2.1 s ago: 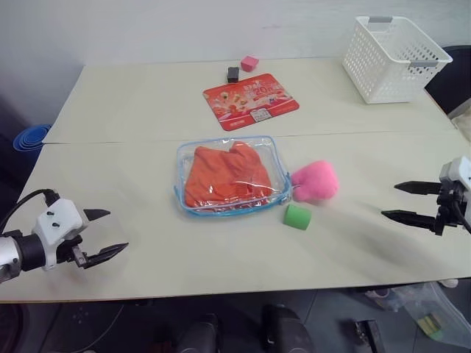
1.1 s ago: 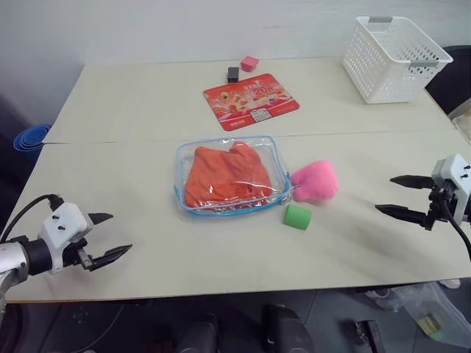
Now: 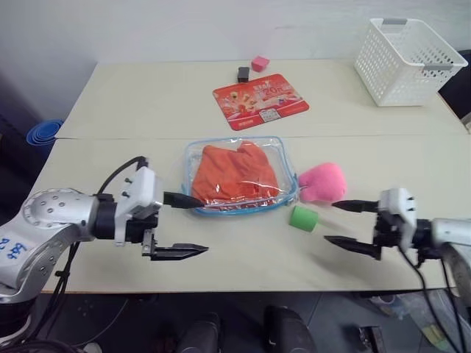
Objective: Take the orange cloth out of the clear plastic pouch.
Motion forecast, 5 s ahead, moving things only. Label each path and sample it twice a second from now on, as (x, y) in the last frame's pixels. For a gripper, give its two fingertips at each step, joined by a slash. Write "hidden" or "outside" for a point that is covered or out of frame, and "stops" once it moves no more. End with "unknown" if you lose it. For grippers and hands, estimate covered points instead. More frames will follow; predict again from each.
clear plastic pouch with blue trim: (240, 176) (240, 176) (240, 176) (240, 176) (233, 174) (235, 174) (240, 174) (241, 174) (240, 179) (236, 194) (238, 190)
orange cloth: (235, 176) (235, 176) (235, 176) (235, 176) (230, 175) (232, 175) (236, 175) (236, 175) (235, 179) (232, 194) (233, 189)
pink plush keychain: (324, 184) (325, 183) (329, 185) (335, 187) (327, 185) (329, 185) (334, 187) (334, 187) (333, 188) (327, 195) (325, 196)
green cylinder: (304, 218) (304, 218) (341, 210) (403, 197) (437, 200) (439, 201) hidden hidden hidden (448, 205) (447, 203)
left gripper: (205, 204)/(209, 249) (221, 205)/(222, 248) (232, 196)/(234, 240) (250, 185)/(252, 229) (261, 182)/(261, 227) (215, 185)/(219, 224) (206, 192)/(208, 219) (206, 200)/(208, 214) (205, 210)/(206, 214) (197, 223)/(197, 228) (201, 209)/(201, 227)
right gripper: (331, 204)/(323, 237) (302, 205)/(289, 233) (338, 196)/(324, 216) (401, 187)/(389, 196) (432, 188)/(419, 194) (381, 144)/(358, 172) (341, 168)/(329, 201) (330, 180)/(323, 215) (322, 190)/(318, 227) (328, 195)/(324, 233) (336, 196)/(330, 232)

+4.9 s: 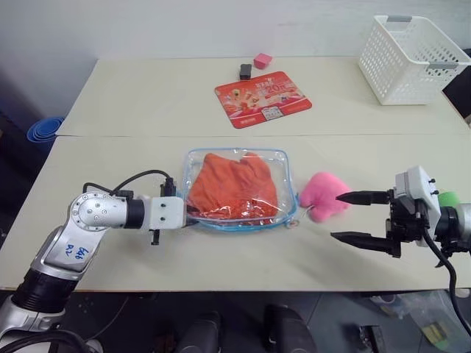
clear plastic pouch with blue trim: (238, 190) (238, 190) (238, 190) (237, 190) (236, 191) (234, 191) (233, 191) (232, 190) (231, 190) (232, 189) (246, 185)
pink plush keychain: (325, 196) (324, 196) (323, 197) (315, 204) (278, 238) (256, 259) (256, 258) (256, 258) (254, 257) (238, 249) (171, 235)
left gripper: (199, 210)/(199, 222) (204, 200)/(207, 226) (209, 188)/(214, 225) (212, 184)/(220, 227) (222, 191)/(228, 233) (234, 202)/(237, 241) (248, 229)/(245, 260) (258, 251)/(252, 269) (251, 251)/(250, 259) (233, 240)/(234, 248) (164, 229)/(168, 235)
right gripper: (336, 198)/(330, 234) (336, 197)/(330, 222) (336, 197)/(331, 209) (328, 202)/(325, 207) (293, 229)/(291, 240) (272, 238)/(272, 257) (281, 215)/(284, 242) (286, 196)/(291, 228) (281, 200)/(285, 216) (285, 205)/(288, 208) (301, 197)/(304, 201)

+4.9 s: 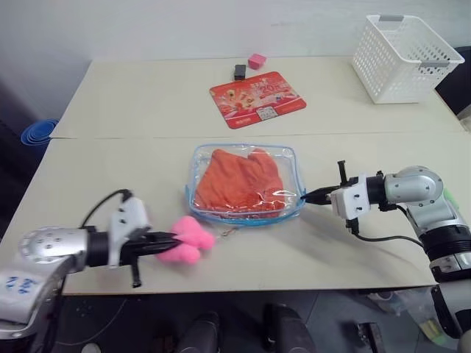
clear plastic pouch with blue trim: (245, 185) (250, 185) (253, 185) (254, 185) (256, 184) (259, 182) (264, 179) (268, 176) stops
orange cloth: (240, 184) (244, 184) (247, 184) (249, 185) (250, 183) (254, 181) (258, 180) (263, 178) (265, 178) (263, 176) (276, 185)
pink plush keychain: (185, 240) (133, 219) (146, 227) (150, 231) (150, 232) (158, 231) (173, 228) (185, 227) (189, 226) (194, 227) (202, 223)
left gripper: (177, 235)/(182, 242) (122, 207)/(129, 214) (116, 193)/(132, 213) (175, 191)/(182, 223) (220, 195)/(219, 220) (227, 198)/(227, 208) (237, 193)/(238, 200) (246, 189)/(249, 193) (251, 186)/(254, 190) (255, 185)/(257, 190) (255, 183)/(257, 187)
right gripper: (300, 197)/(303, 201) (308, 197)/(311, 205) (326, 192)/(327, 221) (320, 195)/(317, 234) (310, 202)/(305, 241) (305, 202)/(298, 237) (294, 197)/(283, 226) (287, 190)/(270, 212) (280, 193)/(267, 214) (275, 197)/(269, 202) (277, 208)/(276, 213)

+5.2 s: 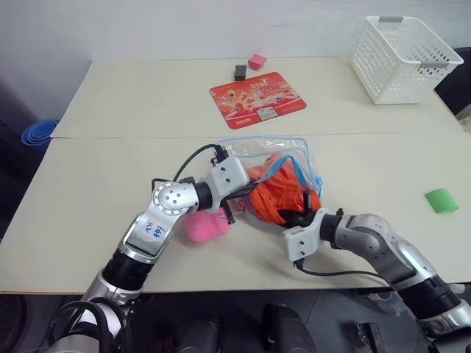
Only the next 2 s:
clear plastic pouch with blue trim: (268, 176) (237, 157) (259, 192) stops
orange cloth: (281, 189) (315, 246) (355, 190) (365, 182) (365, 183)
pink plush keychain: (206, 222) (184, 215) (185, 223) (183, 223) (180, 221)
left gripper: (255, 182)/(257, 185) (213, 179)/(215, 182) (227, 215)/(226, 220) (199, 199)/(204, 216) (162, 171)/(175, 203)
right gripper: (277, 212)/(278, 218) (325, 257)/(322, 261) (356, 202)/(358, 206) (396, 191)/(387, 206) (442, 188)/(418, 213)

